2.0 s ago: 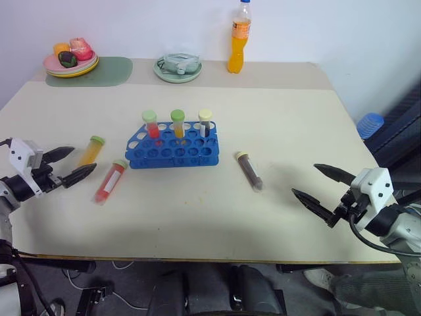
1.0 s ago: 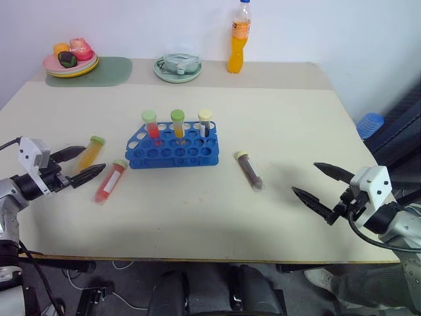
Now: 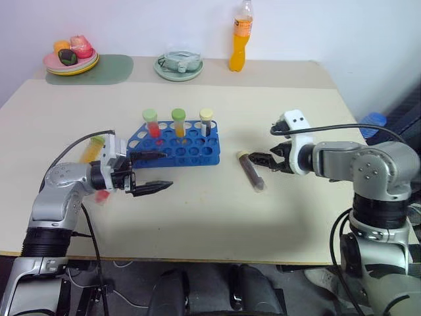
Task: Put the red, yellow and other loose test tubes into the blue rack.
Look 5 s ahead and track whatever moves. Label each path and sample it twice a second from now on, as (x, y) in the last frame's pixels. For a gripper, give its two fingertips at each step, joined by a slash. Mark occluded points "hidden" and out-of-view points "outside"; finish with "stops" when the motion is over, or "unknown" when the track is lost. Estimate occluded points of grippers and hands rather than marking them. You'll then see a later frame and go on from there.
brown test tube with cream cap: (250, 171) (250, 170) (250, 169) (247, 161) (205, 136) (191, 134) (192, 132) (193, 133) (195, 135) (199, 138) (202, 143)
yellow test tube with green cap: (89, 155) (88, 155) (86, 155) (88, 154) (87, 154) (86, 155) (82, 157) (80, 157) (81, 157) stops
left gripper: (168, 155)/(174, 182) (173, 164)/(177, 193) (176, 169)/(180, 198) (174, 169)/(178, 197) (163, 158)/(172, 182) (143, 156)/(155, 179) (145, 153)/(159, 176) (145, 154)/(157, 178) (143, 155)/(157, 177) (141, 150)/(156, 170) (131, 150)/(147, 169)
right gripper: (248, 157)/(253, 155) (242, 162)/(246, 159) (240, 165)/(245, 160) (235, 157)/(245, 151) (193, 132)/(207, 120) (180, 131)/(193, 122) (181, 127)/(195, 118) (181, 128)/(195, 120) (184, 128)/(198, 122) (189, 132)/(203, 126) (195, 143)/(212, 130)

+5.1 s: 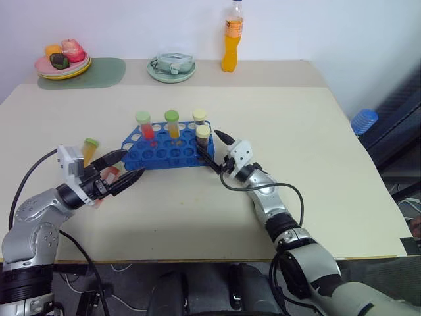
brown test tube with cream cap: (202, 144) (202, 144) (204, 144) (207, 144) (207, 144) (207, 144) (206, 144) (210, 144) stops
yellow test tube with green cap: (84, 157) (84, 157) (86, 156) (89, 154) (89, 154) (87, 153) (82, 146) (99, 105) (146, 113) (159, 121) (173, 129)
red test tube with pale green cap: (105, 184) (105, 184) (107, 183) (110, 181) (111, 181) (111, 181) (109, 182) (114, 180) stops
left gripper: (128, 151)/(145, 169) (102, 158)/(126, 163) (93, 152)/(110, 156) (90, 141)/(95, 145) (97, 140)/(99, 144) (91, 152)/(95, 156) (85, 144)/(92, 147) (92, 106)/(110, 108) (140, 111)/(156, 115) (154, 119)/(169, 123) (167, 126)/(182, 131)
right gripper: (197, 145)/(214, 130) (229, 169)/(241, 147) (238, 178)/(248, 152) (241, 185)/(250, 157) (240, 182)/(249, 154) (242, 182)/(252, 153) (241, 178)/(250, 150) (247, 177)/(256, 150) (259, 176)/(271, 150) (264, 177)/(278, 151) (270, 177)/(284, 151)

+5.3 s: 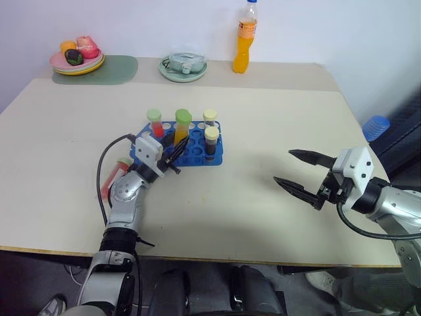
yellow test tube with green cap: (181, 134) (186, 135) (187, 136) (185, 143) stops
red test tube with pale green cap: (114, 180) (115, 179) (116, 179) (114, 180) hidden (114, 180) (114, 180) (109, 180) (101, 140) (138, 124) (155, 133)
left gripper: (176, 131)/(189, 136) (181, 132)/(194, 138) (184, 134)/(196, 139) (180, 133)/(203, 153) (139, 130)/(163, 138) (120, 157)/(124, 161) (131, 167)/(135, 172) (116, 170)/(119, 174) (100, 132)/(110, 134) (131, 116)/(147, 119) (148, 123)/(164, 129)
right gripper: (273, 177)/(288, 151) (273, 178)/(288, 153) (273, 179)/(288, 153) (272, 180)/(287, 154) (263, 179)/(276, 153) (251, 178)/(262, 152) (252, 180)/(264, 155) (253, 181)/(266, 156) (251, 176)/(262, 150) (258, 175)/(270, 150) (264, 172)/(276, 146)

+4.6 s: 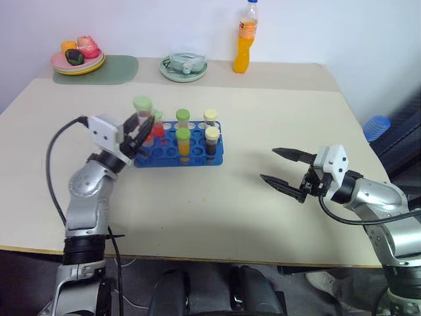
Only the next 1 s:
red test tube with pale green cap: (145, 121) (157, 136) (159, 143)
left gripper: (137, 113)/(155, 116) (151, 125)/(166, 132) (151, 135)/(170, 147)

